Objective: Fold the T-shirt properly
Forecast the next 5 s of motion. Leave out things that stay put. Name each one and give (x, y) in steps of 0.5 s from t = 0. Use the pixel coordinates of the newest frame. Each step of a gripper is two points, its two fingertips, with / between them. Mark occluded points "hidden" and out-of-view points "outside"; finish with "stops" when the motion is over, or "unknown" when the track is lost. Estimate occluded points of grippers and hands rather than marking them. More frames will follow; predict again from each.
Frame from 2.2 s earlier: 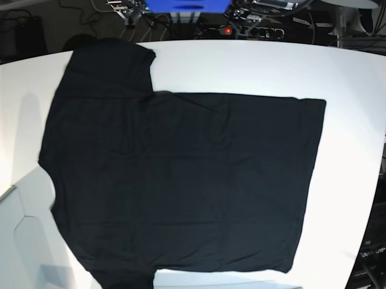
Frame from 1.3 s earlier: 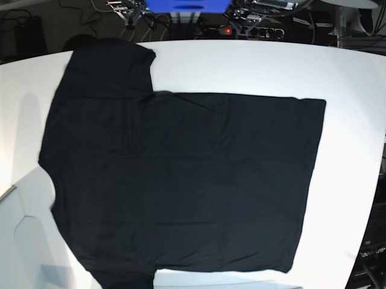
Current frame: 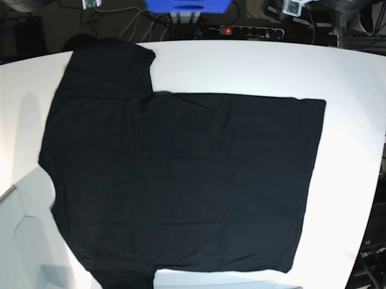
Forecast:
robot's left gripper: (280, 14)/(280, 14) (282, 48)/(281, 48) (321, 88)/(303, 88) (334, 103)/(319, 105) (332, 100)/(317, 103) (325, 101)/(323, 102) (323, 99)/(322, 99) (323, 96)/(322, 96) stops
robot's right gripper: outside/(104, 0) (85, 42)/(83, 42) (88, 56)/(70, 58) (88, 58)/(71, 59) (88, 57)/(71, 58) (76, 58)/(59, 59) (74, 62)/(57, 62) (81, 70)/(61, 72) (77, 66)/(58, 68) (82, 70)/(75, 72) (67, 78)/(66, 78)

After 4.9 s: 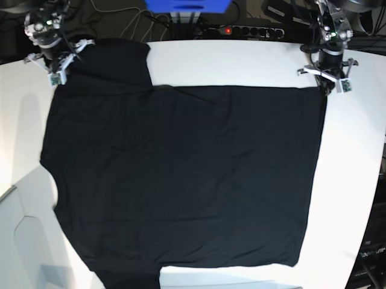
black T-shirt: (173, 166) (176, 172) (181, 191) (181, 201) stops
robot's left gripper: (323, 91)/(323, 91) (340, 104)/(339, 104) (341, 140)/(340, 140) (343, 175)/(343, 176) (333, 181)/(333, 181) (334, 184)/(334, 185) (333, 184)/(326, 188) (330, 153)/(316, 160) (328, 150)/(315, 158) (320, 154)/(320, 154) (321, 153)/(320, 154)
robot's right gripper: (70, 72)/(69, 72) (63, 102)/(62, 102) (62, 147)/(60, 147) (60, 182)/(59, 182) (73, 199)/(72, 199) (71, 201)/(70, 201) (77, 199)/(65, 200) (78, 184)/(62, 186) (74, 174)/(58, 176) (60, 158)/(46, 159) (61, 150)/(47, 150)

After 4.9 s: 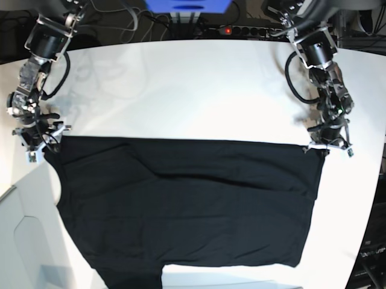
black T-shirt: (180, 204) (180, 202) (179, 199) (179, 200) (179, 202) (177, 178) (179, 156) (180, 134) stops
robot's left gripper: (321, 153)/(320, 154) (321, 149)/(320, 150) (325, 148)/(324, 148) (334, 187)/(332, 188) (334, 155)/(333, 155) (329, 124)/(328, 124) (328, 90)/(327, 90) (330, 70)/(329, 70) (330, 67)/(329, 68) (339, 70)/(326, 75) (363, 113)/(351, 120)
robot's right gripper: (61, 151)/(47, 151) (56, 148)/(50, 148) (44, 167)/(42, 167) (42, 217)/(40, 218) (45, 173)/(43, 173) (45, 127)/(42, 128) (53, 89)/(51, 90) (52, 71)/(50, 72) (50, 69)/(48, 70) (51, 72)/(36, 76) (52, 139)/(35, 142)

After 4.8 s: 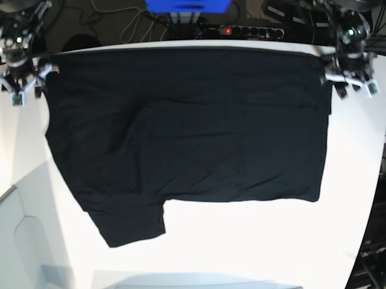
black T-shirt: (179, 131) (179, 131) (179, 131) (179, 131) (179, 131) (179, 131) (179, 130) (182, 117) (181, 106) stops
robot's left gripper: (354, 91)/(342, 97) (358, 145)/(342, 154) (349, 168)/(334, 177) (351, 178)/(337, 188) (329, 185)/(314, 192) (319, 186)/(307, 189) (312, 187)/(311, 187) (329, 166)/(328, 166) (326, 127)/(326, 127) (338, 122)/(320, 128) (349, 133)/(333, 140)
robot's right gripper: (39, 98)/(24, 100) (72, 185)/(57, 187) (82, 208)/(69, 207) (83, 201)/(70, 198) (84, 197)/(82, 197) (84, 196)/(83, 196) (83, 195)/(82, 195) (64, 190)/(63, 190) (68, 140)/(67, 141) (74, 135)/(63, 138) (80, 137)/(68, 140)

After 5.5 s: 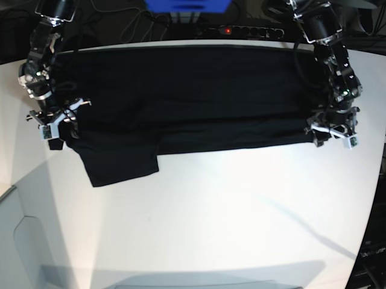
black T-shirt: (180, 104) (180, 104) (181, 104) (181, 104) (181, 104) (183, 101) (186, 98) (184, 94) (184, 93) (183, 92) (183, 90)
robot's left gripper: (335, 137)/(318, 144) (330, 139)/(324, 141) (332, 146)/(332, 146) (334, 143)/(333, 143) (334, 144)/(333, 144) (335, 145)/(335, 145) (341, 139)/(340, 139) (344, 130)/(343, 130) (354, 133)/(353, 133) (349, 121)/(348, 122) (340, 115)/(339, 115)
robot's right gripper: (80, 137)/(68, 140) (80, 141)/(67, 144) (76, 165)/(63, 168) (88, 169)/(73, 170) (102, 164)/(88, 167) (86, 172)/(85, 173) (56, 133)/(54, 133) (59, 88)/(58, 89) (66, 84)/(65, 84) (80, 70)/(79, 70) (62, 71)/(61, 71)

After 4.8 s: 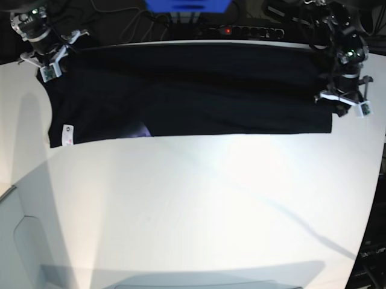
black T-shirt: (183, 91) (183, 89) (183, 89) (183, 89) (183, 89) (183, 89) (182, 90) (181, 96) (170, 99) (156, 101) (148, 102)
robot's left gripper: (341, 114)/(340, 115) (337, 104)/(336, 104) (332, 93)/(332, 93) (333, 93)/(332, 94) (333, 93)/(332, 93) (340, 90)/(326, 95) (338, 88)/(322, 95) (329, 95)/(328, 96) (328, 125)/(326, 126) (213, 119)/(211, 119) (201, 121)/(199, 121)
robot's right gripper: (66, 70)/(65, 70) (62, 77)/(61, 77) (60, 90)/(59, 91) (62, 74)/(61, 75) (63, 66)/(49, 70) (60, 83)/(45, 85) (89, 72)/(74, 75) (88, 82)/(74, 84) (87, 87)/(72, 89) (88, 87)/(73, 90) (91, 88)/(76, 91)

